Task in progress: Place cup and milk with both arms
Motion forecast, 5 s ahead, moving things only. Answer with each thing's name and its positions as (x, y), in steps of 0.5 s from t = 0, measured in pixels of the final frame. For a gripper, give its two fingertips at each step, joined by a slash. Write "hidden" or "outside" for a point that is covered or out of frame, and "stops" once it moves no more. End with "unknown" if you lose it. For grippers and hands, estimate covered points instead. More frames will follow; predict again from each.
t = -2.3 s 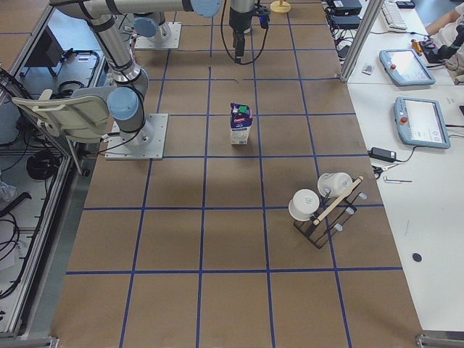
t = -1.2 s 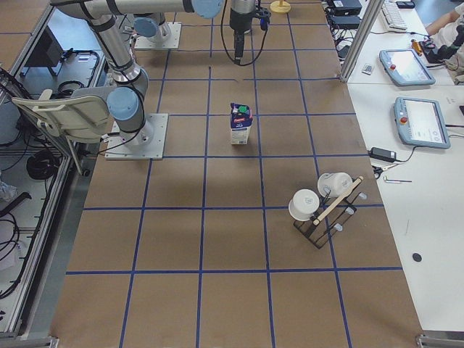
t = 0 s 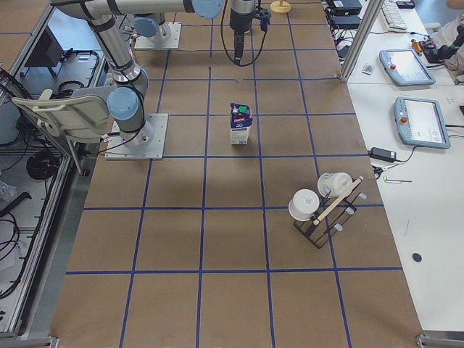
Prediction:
robot's left gripper: outside outside outside outside (253, 5)/(250, 13) (249, 15)/(245, 23) (246, 21)/(245, 27) (247, 26)/(247, 26) (254, 28)/(254, 29) (263, 42)/(263, 42) (272, 62)/(272, 62)
robot's right gripper: (237, 51)/(237, 64) (238, 50)/(237, 64) (238, 53)/(238, 66) (240, 58)/(240, 72) (244, 76)/(246, 92) (246, 94)/(248, 109) (243, 100)/(246, 115) (243, 102)/(246, 117) (244, 104)/(248, 118) stops

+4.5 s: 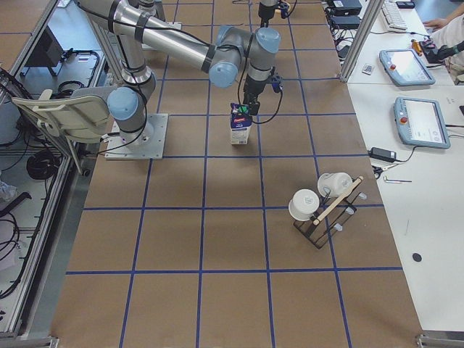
blue and white milk carton: (241, 124) (241, 124) (241, 124) (241, 124) (241, 125) (250, 112) (263, 97) (276, 83) (278, 81) (279, 80) (280, 78)
robot's left gripper: (262, 41)/(262, 41) (272, 61)/(272, 61) (272, 70)/(272, 70) (273, 65)/(273, 70) (274, 35)/(274, 44) (255, 2)/(255, 10) outside/(246, 1) outside stops
robot's right gripper: (245, 106)/(249, 119) (244, 107)/(247, 121) (242, 108)/(245, 121) (243, 108)/(245, 121) (244, 110)/(245, 117) (251, 98)/(251, 105) (266, 75)/(267, 82) (279, 66)/(281, 72) (284, 65)/(285, 71) stops

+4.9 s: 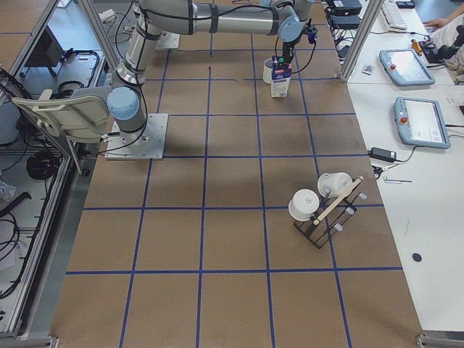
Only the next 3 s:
robot's right gripper: (283, 63)/(284, 68) (282, 62)/(282, 67) (280, 60)/(281, 65) (281, 56)/(283, 69) (280, 51)/(282, 64) (265, 51)/(268, 65) (253, 52)/(255, 66)

